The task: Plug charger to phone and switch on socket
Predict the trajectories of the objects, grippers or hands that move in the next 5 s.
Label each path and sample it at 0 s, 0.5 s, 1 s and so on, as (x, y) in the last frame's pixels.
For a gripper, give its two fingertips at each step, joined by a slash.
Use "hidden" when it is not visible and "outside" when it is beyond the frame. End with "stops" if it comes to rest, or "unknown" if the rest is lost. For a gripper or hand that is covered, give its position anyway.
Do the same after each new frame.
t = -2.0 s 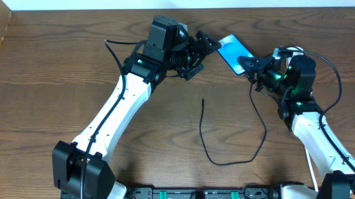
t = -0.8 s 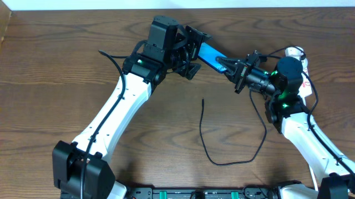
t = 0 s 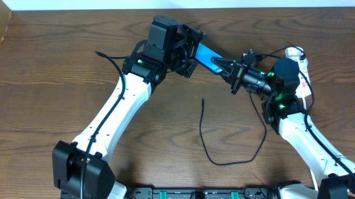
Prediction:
blue-screen smartphone: (207, 57) (207, 57) (207, 58) (208, 58) (208, 59) (198, 56) (168, 54) (146, 53) stops
robot's left gripper: (197, 60)/(205, 34) (198, 56)/(204, 39) (199, 52)/(202, 43) (201, 48)/(201, 47) (201, 49)/(201, 48) (187, 43)/(187, 42) (160, 37)/(160, 37) (151, 39)/(151, 38) stops
robot's right gripper: (210, 61)/(210, 61) (210, 61)/(210, 61) (210, 62)/(210, 62) (209, 62)/(209, 62) (209, 56)/(205, 69) (211, 50)/(205, 75) (209, 61)/(211, 77) (207, 73)/(214, 84) (204, 78)/(220, 90) (203, 79)/(228, 88) (194, 88)/(220, 95)

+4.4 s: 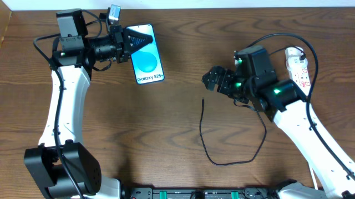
blue-screen smartphone: (145, 54) (145, 54) (145, 54) (145, 54) (145, 54) (145, 54) (145, 54) (145, 54) (145, 52) (141, 41) (131, 33)
black charger cable: (246, 112) (246, 112) (246, 112) (246, 112) (246, 112) (246, 112) (246, 112) (246, 112) (244, 111) (234, 106) (228, 102)
robot's left gripper: (151, 39)/(151, 39) (151, 39)/(151, 39) (151, 39)/(151, 39) (151, 39)/(151, 39) (151, 39)/(151, 39) (151, 39)/(151, 39) (151, 39)/(151, 39) (151, 39)/(151, 39) (151, 39)/(151, 39) (149, 28)/(149, 28) (130, 16)/(130, 15)
robot's right gripper: (204, 79)/(227, 89) (195, 84)/(221, 92) (193, 100)/(217, 105) (192, 105)/(216, 108) (198, 106)/(212, 107) (199, 106)/(211, 107) (201, 106)/(207, 107) (204, 107)/(204, 107) (203, 105)/(203, 105) (174, 92)/(174, 92) (165, 88)/(165, 88)

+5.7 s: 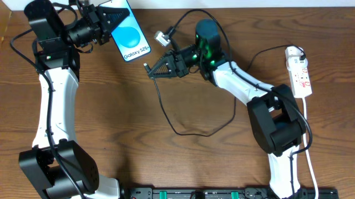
blue-screen smartphone: (125, 29) (124, 26) (123, 23) (124, 22) (126, 22) (128, 23) (129, 24) (129, 25) (130, 25) stops
black charger cable: (217, 95) (215, 92) (213, 89) stops
robot's left gripper: (128, 12)/(128, 12) (124, 3)/(124, 2) (124, 3)/(124, 2) (124, 3)/(124, 2) (124, 3)/(124, 3) (129, 4)/(129, 3) (130, 5)/(130, 4) (131, 6)/(131, 6) (132, 6)/(132, 6) (134, 6)/(135, 6) (138, 9)/(138, 9)
robot's right gripper: (149, 77)/(149, 77) (147, 75)/(147, 75) (145, 71)/(145, 71) stops

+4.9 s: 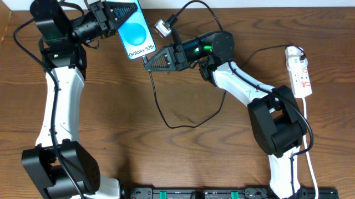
blue-screen smartphone: (133, 27) (123, 30) (114, 32) (114, 32) (114, 33) (134, 43) (164, 63) (184, 79) (191, 85) (197, 90) (199, 95)
black charger cable: (212, 90) (210, 90) (207, 90) (207, 90) (207, 90) (213, 95) (222, 104) (235, 113) (240, 116) (244, 118) (246, 120)
robot's left gripper: (137, 8)/(137, 7) (127, 12)/(127, 12) (119, 15)/(119, 14) (120, 15)/(119, 15) (120, 15)/(120, 15) (140, 27)/(140, 27) (170, 50)/(171, 49) (188, 68)/(189, 68) (194, 75)/(195, 74) (201, 80)/(202, 80) (204, 86)/(204, 86)
robot's right gripper: (146, 70)/(146, 70) (151, 62)/(148, 60) (156, 51)/(158, 58) (157, 59)/(163, 69) (168, 76)/(183, 86) (196, 66)/(219, 73) (212, 68)/(240, 75) (215, 71)/(243, 77) stops

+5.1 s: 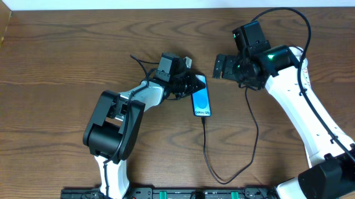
blue-screen smartphone: (200, 96) (199, 98) (198, 100) (196, 102) (195, 102) (194, 102) (193, 103) (193, 103) (194, 102) (195, 102) (198, 102)
robot's left gripper: (204, 87)/(204, 86) (202, 89)/(203, 89) (202, 91)/(203, 91) (200, 94)/(200, 93) (199, 94)/(200, 93) (197, 95)/(203, 92) (194, 96)/(202, 93) (190, 95)/(198, 92) (189, 94)/(197, 90) stops

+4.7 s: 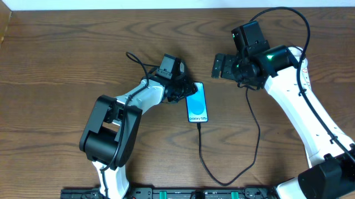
robot's left gripper: (188, 94)/(196, 90) (186, 95)/(195, 91) (175, 91)/(188, 84) (144, 94)/(162, 89) (124, 81)/(153, 80) stops
robot's right gripper: (215, 70)/(243, 77) (215, 70)/(243, 77) (215, 72)/(243, 79) (216, 71)/(245, 78) (216, 71)/(245, 77) (214, 71)/(243, 75) (241, 61)/(264, 67) (300, 54)/(320, 65) (311, 51)/(329, 62) (306, 57)/(325, 62) (295, 61)/(313, 66)

